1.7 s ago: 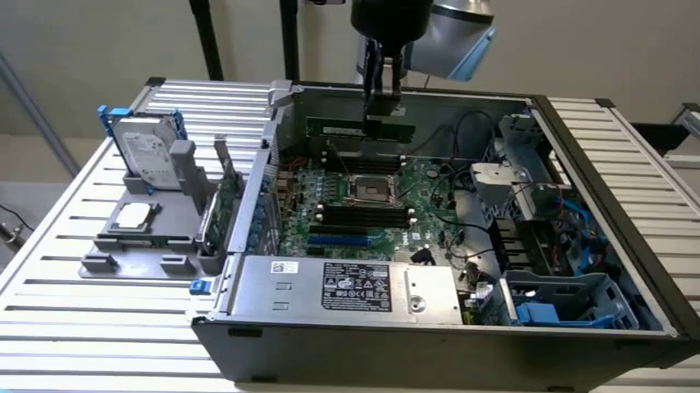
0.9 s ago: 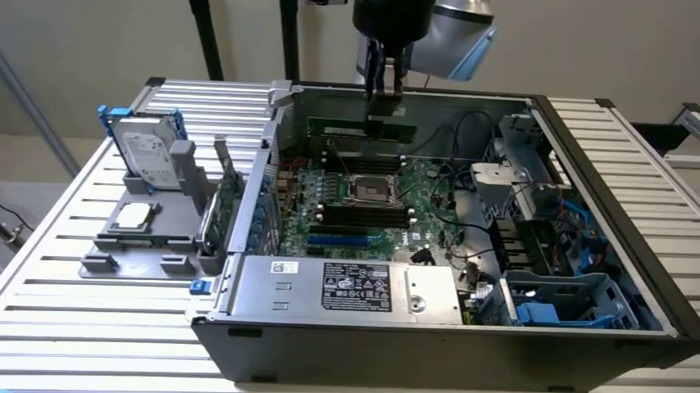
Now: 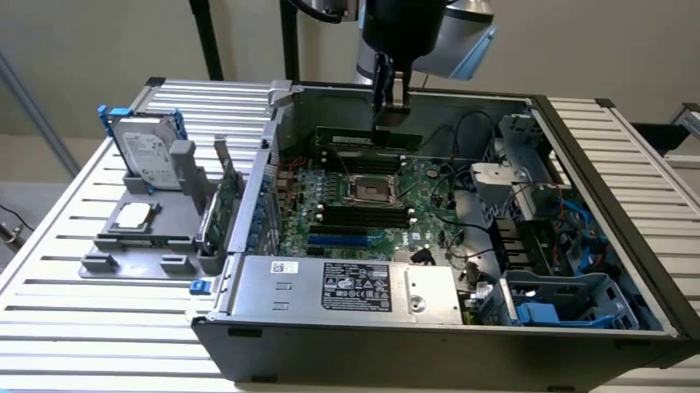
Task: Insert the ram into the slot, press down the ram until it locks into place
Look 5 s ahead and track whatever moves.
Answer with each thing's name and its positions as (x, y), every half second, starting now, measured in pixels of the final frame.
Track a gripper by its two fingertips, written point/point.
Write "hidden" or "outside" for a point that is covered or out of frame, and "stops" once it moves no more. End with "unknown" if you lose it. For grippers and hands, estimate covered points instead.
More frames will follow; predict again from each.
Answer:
green RAM stick: (369, 140) (369, 144) (369, 147) (370, 150) (374, 154) (375, 160) (375, 167) (374, 173) (373, 179) (372, 186) (372, 192)
gripper: (382, 128)/(382, 130) (381, 134)/(382, 135) (380, 136)/(380, 137) (381, 139)/(381, 140) (385, 144)/(385, 146) (386, 150)/(386, 151) (385, 157)/(385, 158) (384, 162)/(384, 164) (383, 168)/(383, 170) (382, 175)/(382, 176) (381, 181)/(381, 183)

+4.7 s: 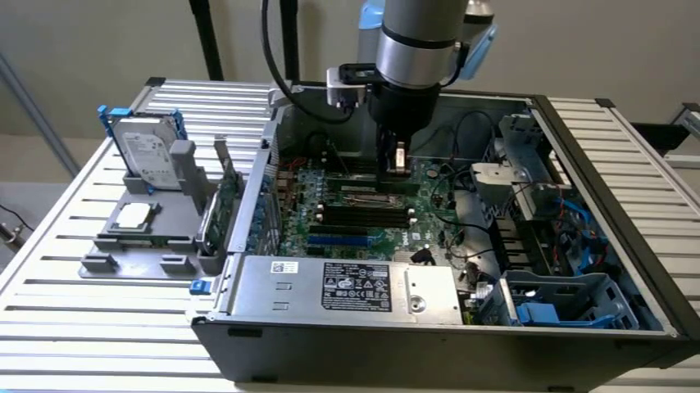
green RAM stick: (372, 189) (372, 195) (371, 202) (369, 205) (368, 206) stops
gripper: (382, 177)/(382, 179) (381, 184)/(381, 185) (380, 189)/(380, 190) (378, 193)/(378, 195) (375, 197)/(375, 198) (373, 195)/(374, 197) (373, 196)/(373, 198) stops

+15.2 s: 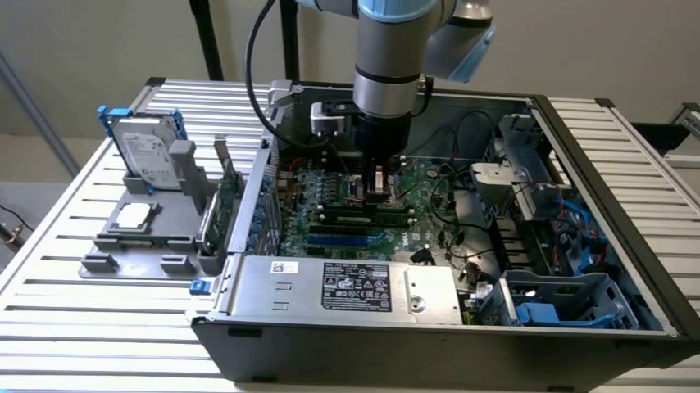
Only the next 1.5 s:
gripper: (367, 202)/(367, 203) (368, 196)/(368, 197) (370, 186)/(370, 187) (370, 186)/(370, 186)

